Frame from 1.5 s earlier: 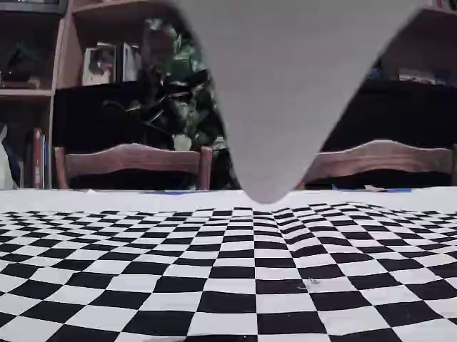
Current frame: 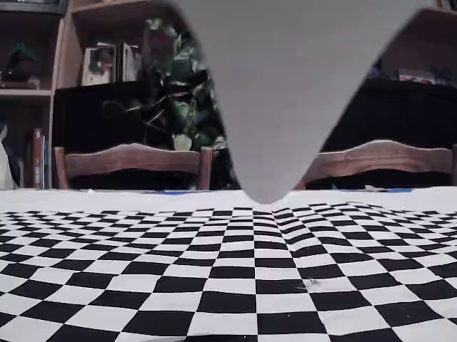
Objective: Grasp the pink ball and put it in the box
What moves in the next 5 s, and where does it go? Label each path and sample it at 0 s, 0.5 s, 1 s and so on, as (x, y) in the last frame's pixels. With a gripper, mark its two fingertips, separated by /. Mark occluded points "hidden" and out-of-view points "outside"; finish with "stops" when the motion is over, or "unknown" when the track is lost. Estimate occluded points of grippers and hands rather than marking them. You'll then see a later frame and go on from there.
robot gripper: (260, 194)/(266, 201) (260, 194)/(266, 201) (260, 194)/(266, 201) (260, 194)/(266, 201) (260, 194)/(266, 201) (206, 79)/(275, 105) (174, 11)/(281, 47) outside outside outside outside

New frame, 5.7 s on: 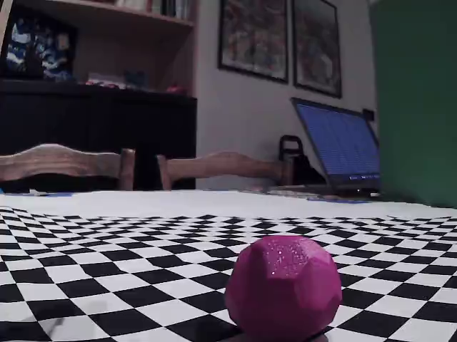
pink faceted ball: (283, 289) (250, 290) (217, 290) (184, 290) (192, 290) (200, 290) stops
robot gripper: outside outside outside (145, 63)/(284, 62) (143, 86)/(286, 89) (141, 108)/(287, 116) (135, 133)/(289, 142) (127, 161)/(291, 169) (123, 197)/(293, 205) (120, 226)/(295, 234) (118, 249)/(297, 258)

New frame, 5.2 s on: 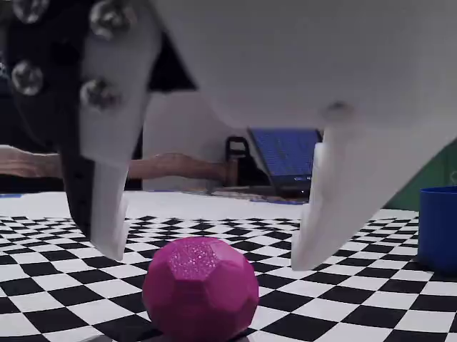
robot gripper: (117, 258)/(298, 267) (116, 270)/(298, 281) (116, 285)/(299, 296) (117, 300)/(299, 312) (120, 291)/(298, 301) (124, 279)/(296, 288) (127, 273)/(295, 282) (131, 270)/(293, 279) (132, 276)/(293, 285) (132, 284)/(293, 293) (132, 288)/(292, 296)

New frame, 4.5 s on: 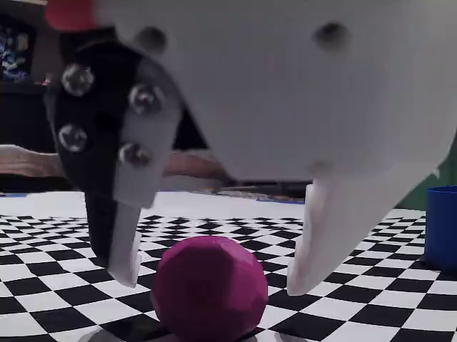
pink faceted ball: (209, 289) (209, 289) (209, 289) (217, 289) (231, 288) (241, 280) (240, 243) (240, 205) (240, 166) (239, 127) (239, 97)
robot gripper: (132, 284)/(293, 293) (132, 288)/(292, 296) (133, 291)/(292, 300) (144, 293)/(294, 300) (163, 295)/(298, 298) (179, 290)/(301, 288) (181, 254)/(298, 252) (183, 217)/(295, 214) (184, 179)/(293, 176) (185, 141)/(290, 138) (186, 111)/(288, 109)

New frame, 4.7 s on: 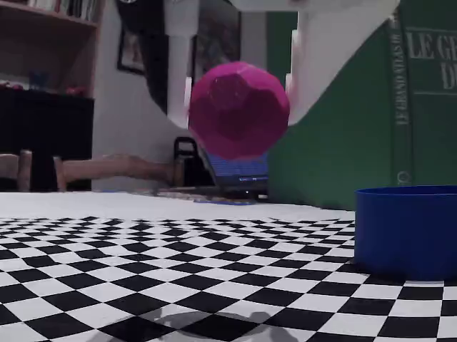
pink faceted ball: (239, 111) (239, 87) (238, 62) (238, 52) (238, 61) (238, 71) (238, 78) (238, 93) (238, 113) (239, 133) (239, 141)
robot gripper: (185, 126)/(289, 123) (186, 102)/(288, 99) (187, 77)/(286, 74) (189, 66)/(284, 63) (190, 75)/(283, 73) (192, 84)/(282, 82) (195, 91)/(280, 88) (198, 104)/(278, 102) (201, 122)/(276, 120) (204, 140)/(273, 138) (206, 149)/(273, 147)

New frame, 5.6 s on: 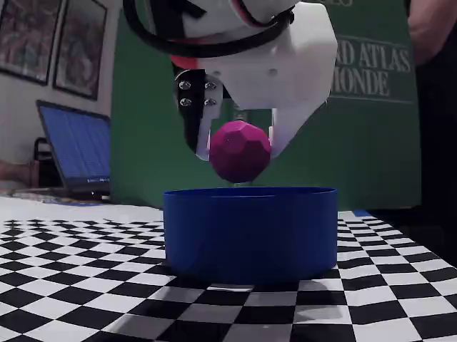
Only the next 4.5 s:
robot gripper: (207, 159)/(272, 157) (207, 162)/(272, 160) (203, 163)/(271, 161) (193, 160)/(269, 158) (183, 157)/(268, 156) outside outside outside outside (257, 194)/(264, 202)

